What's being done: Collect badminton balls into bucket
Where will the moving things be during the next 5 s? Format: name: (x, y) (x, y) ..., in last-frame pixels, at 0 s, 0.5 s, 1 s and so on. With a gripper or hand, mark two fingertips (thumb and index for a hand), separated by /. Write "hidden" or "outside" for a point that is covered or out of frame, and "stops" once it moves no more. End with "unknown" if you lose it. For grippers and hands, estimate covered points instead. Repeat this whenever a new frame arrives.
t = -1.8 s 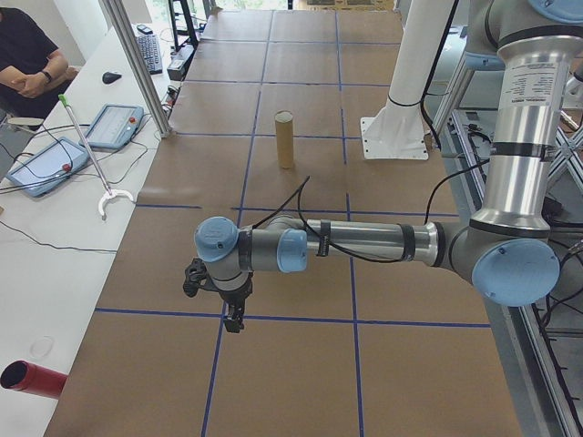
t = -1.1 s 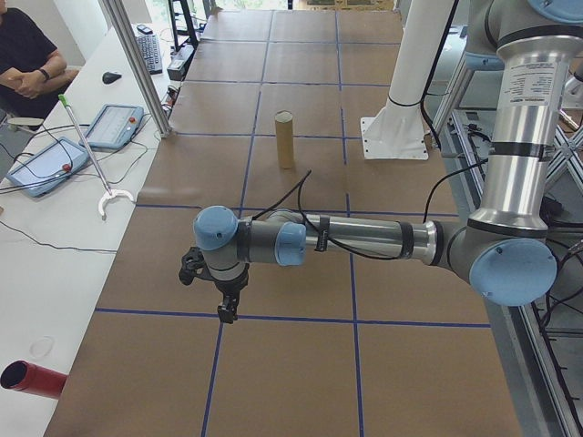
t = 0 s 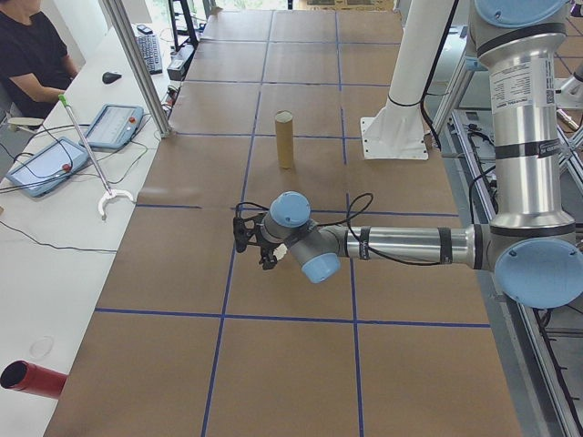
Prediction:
white shuttlecock: (280, 252) (280, 252) (279, 253) (278, 254) (278, 253) (278, 251) (281, 227) (286, 191) (290, 157) (289, 125) (287, 101)
black robot gripper: (267, 269)/(271, 263) (289, 272)/(292, 266) (289, 268)/(292, 261) (286, 263)/(288, 255) (284, 258)/(285, 249) (284, 255)/(284, 247) (285, 229)/(286, 222) (287, 191)/(288, 186) (289, 155)/(291, 150) (290, 122)/(291, 118) (286, 98)/(289, 95)
human hand on the left: outside outside outside outside (81, 58)/(84, 61) (106, 73)/(112, 72) (114, 78)/(121, 76) (114, 78)/(120, 76) (117, 74)/(123, 71) (142, 46)/(148, 42) (127, 53)/(132, 48)

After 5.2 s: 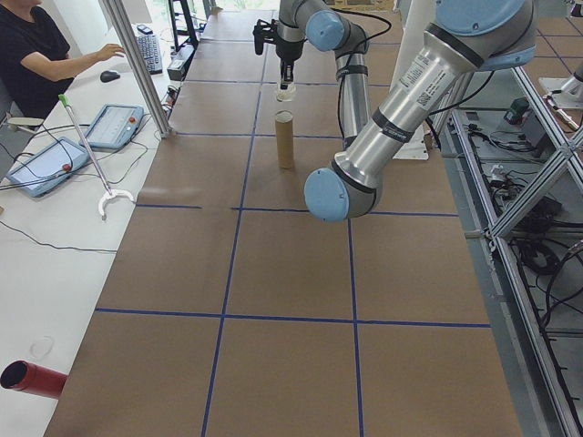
white shuttlecock: (286, 92) (285, 94) (283, 96) (283, 102) (284, 111) stops
black robot gripper: (284, 89)/(288, 86) (284, 92)/(287, 88) (284, 96)/(286, 91) (286, 99)/(286, 93) (288, 103)/(289, 97) (280, 108)/(280, 101) (261, 113)/(261, 106) (242, 119)/(241, 111) (235, 168)/(236, 161) (234, 236)/(237, 230) (234, 303)/(237, 299)
human hand on the left: (121, 56)/(126, 51) (119, 65)/(124, 61) (116, 74)/(122, 71) (105, 79)/(111, 78) (83, 78)/(88, 80) outside outside outside outside outside outside

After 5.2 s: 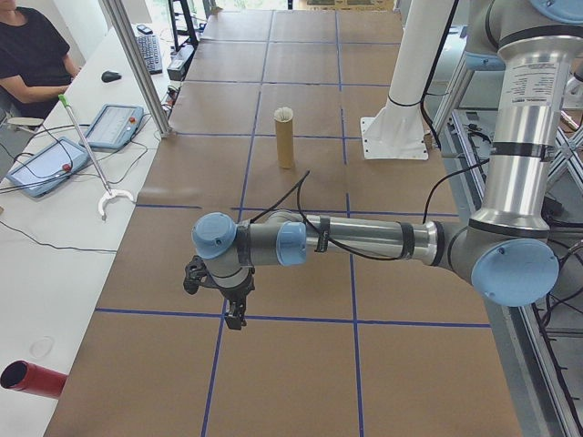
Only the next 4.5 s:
black robot gripper: (233, 330)/(238, 325) (243, 328)/(246, 323) (252, 327)/(254, 321) (249, 323)/(251, 317) stops

